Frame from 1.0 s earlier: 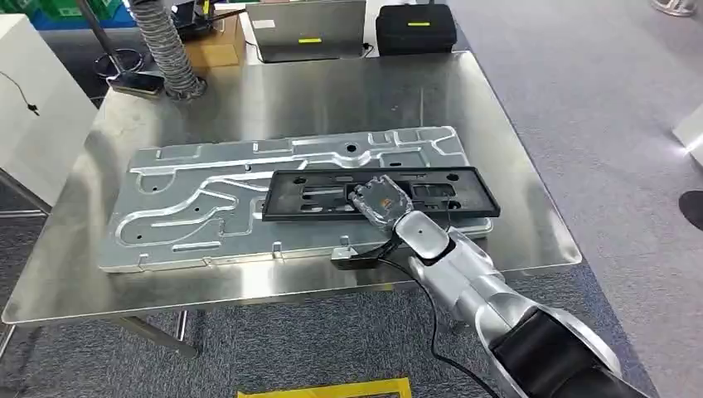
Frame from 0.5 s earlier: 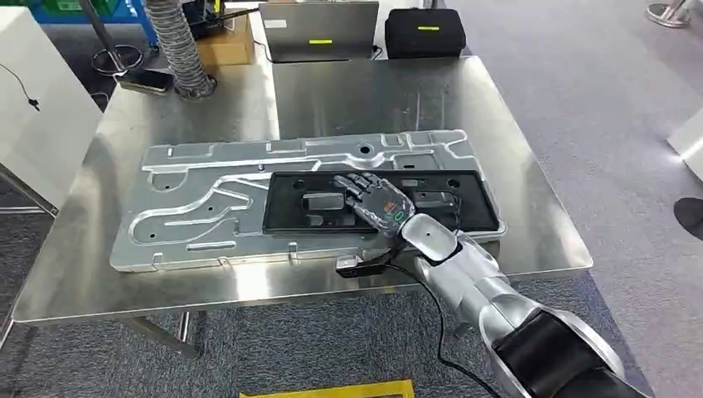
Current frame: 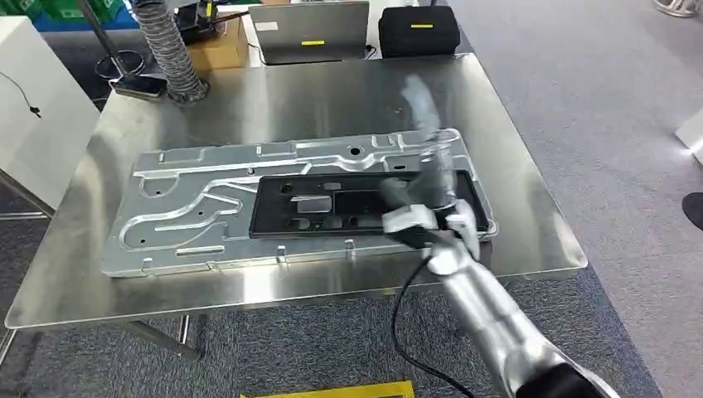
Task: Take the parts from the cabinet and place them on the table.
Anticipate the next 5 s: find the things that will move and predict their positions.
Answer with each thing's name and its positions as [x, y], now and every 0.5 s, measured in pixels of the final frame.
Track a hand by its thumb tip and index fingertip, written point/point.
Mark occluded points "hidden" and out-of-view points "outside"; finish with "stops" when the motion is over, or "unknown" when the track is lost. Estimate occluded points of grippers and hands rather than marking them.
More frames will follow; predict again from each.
black plastic license plate holder: [368, 203] [390, 204] [375, 184] [360, 163] [349, 141] [350, 115] [339, 92] [338, 72] [338, 56] [339, 51] [339, 49]
right robot hand: [387, 186]/[409, 81] [640, 295]/[673, 272] outside outside outside outside outside outside outside outside outside

